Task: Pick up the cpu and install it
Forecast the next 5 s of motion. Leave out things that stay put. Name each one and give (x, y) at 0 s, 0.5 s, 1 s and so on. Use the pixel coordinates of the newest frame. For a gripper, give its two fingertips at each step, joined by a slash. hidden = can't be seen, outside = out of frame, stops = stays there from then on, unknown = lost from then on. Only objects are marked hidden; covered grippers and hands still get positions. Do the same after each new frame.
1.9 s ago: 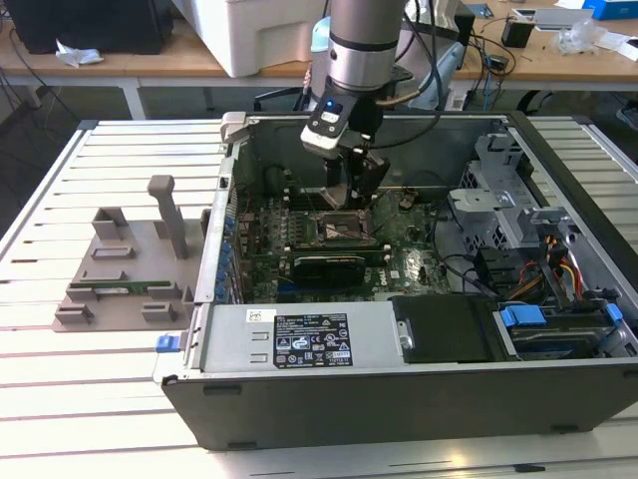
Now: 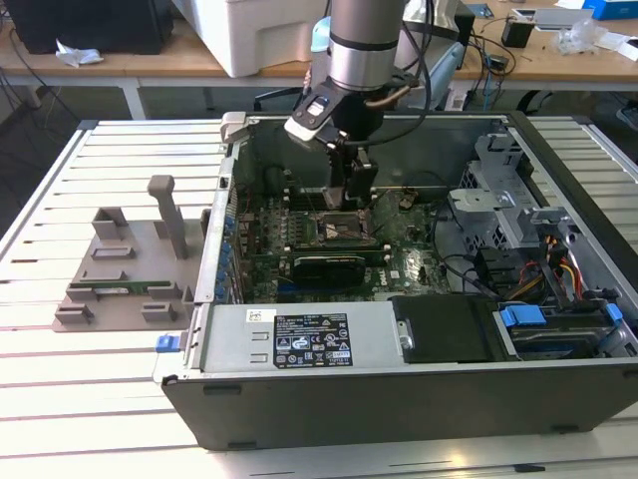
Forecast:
silver square CPU: (341, 198) (340, 198) (340, 199) (340, 202) (341, 205) (341, 208) (341, 211) (341, 214) (341, 217) (341, 219) (341, 222)
gripper: (346, 209)/(337, 190) (344, 210)/(338, 191) (345, 211)/(339, 192) (345, 212)/(339, 193) (346, 217)/(341, 198) (346, 221)/(341, 202) (346, 225)/(341, 206) (345, 228)/(340, 209) (344, 231)/(340, 212) (343, 234)/(339, 215) (343, 236)/(339, 217)

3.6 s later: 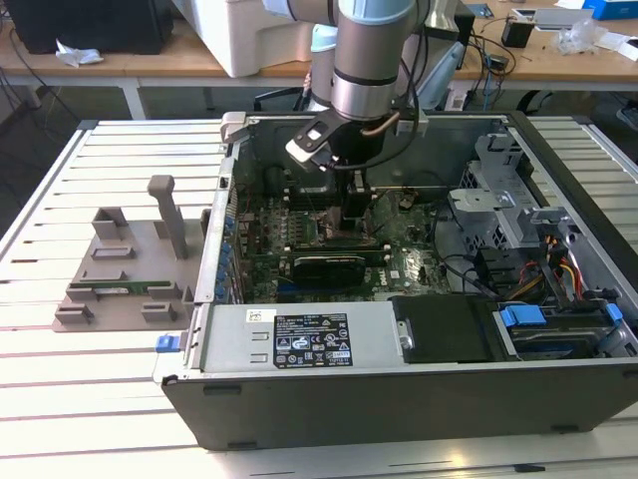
gripper: (345, 228)/(340, 209) (344, 231)/(340, 212) (343, 234)/(339, 215) (343, 236)/(339, 217) (343, 237)/(339, 218) (343, 237)/(339, 218) (343, 238)/(339, 216) (343, 233)/(339, 211) (342, 230)/(339, 213) (338, 226)/(338, 225) (338, 227)/(338, 227)

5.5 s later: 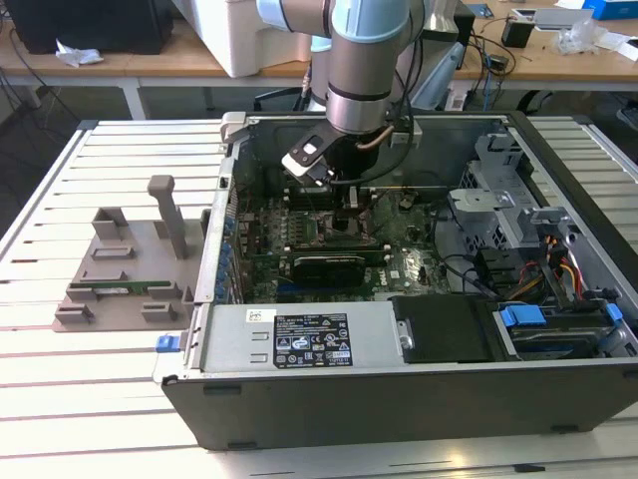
gripper: (339, 228)/(338, 227) (345, 229)/(344, 228) (347, 222)/(347, 222) (348, 212)/(348, 212) (349, 205)/(349, 205) (349, 199)/(349, 199) (350, 191)/(350, 191) (352, 181)/(351, 181) (352, 179)/(352, 179) (352, 179)/(352, 179) (357, 179)/(357, 179)

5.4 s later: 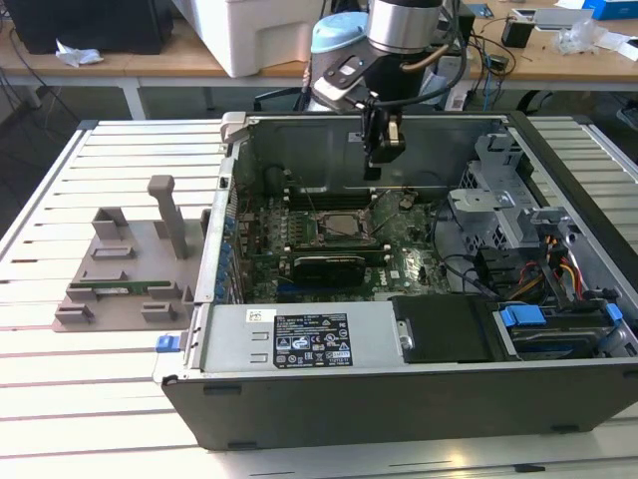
gripper: (367, 179)/(367, 179) (392, 178)/(392, 178) (411, 178)/(411, 178) (419, 178)/(419, 177) (424, 178)/(424, 178) (427, 180)/(426, 180) (427, 185)/(427, 185) (420, 188)/(420, 188) (417, 193)/(417, 193) (408, 200)/(408, 200) (403, 204)/(403, 204)

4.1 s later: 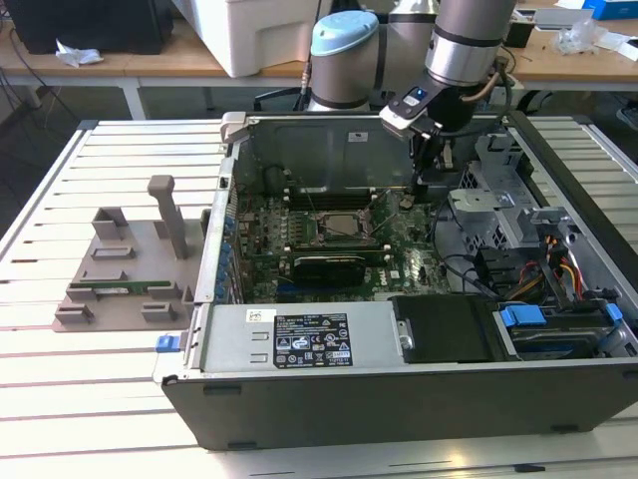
metal CPU socket retention frame: (380, 211) (378, 210) (376, 209) (374, 208) (372, 207) (370, 206) (369, 206) (367, 206) (366, 206) (365, 206) (359, 206)
gripper: (416, 194)/(416, 194) (408, 201)/(408, 201) (402, 205)/(402, 204) (395, 205)/(395, 205) (390, 206)/(389, 205) (387, 206)/(387, 205) (385, 206)/(385, 206) (383, 206)/(383, 206) (380, 206)/(379, 206) (377, 206)/(377, 206) (373, 206)/(373, 206)

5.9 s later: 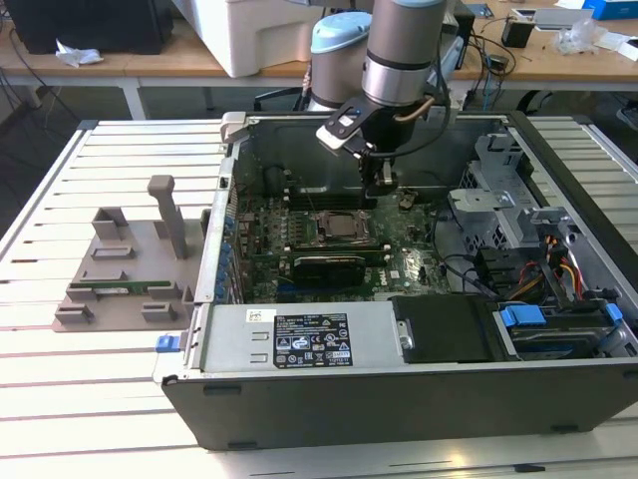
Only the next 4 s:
gripper: (366, 207)/(366, 207) (359, 208)/(359, 208) (350, 211)/(350, 211) (330, 218)/(330, 217) (319, 223)/(319, 223) (320, 224)/(320, 224) (328, 224)/(328, 223) (344, 222)/(344, 222) (348, 213)/(347, 213)

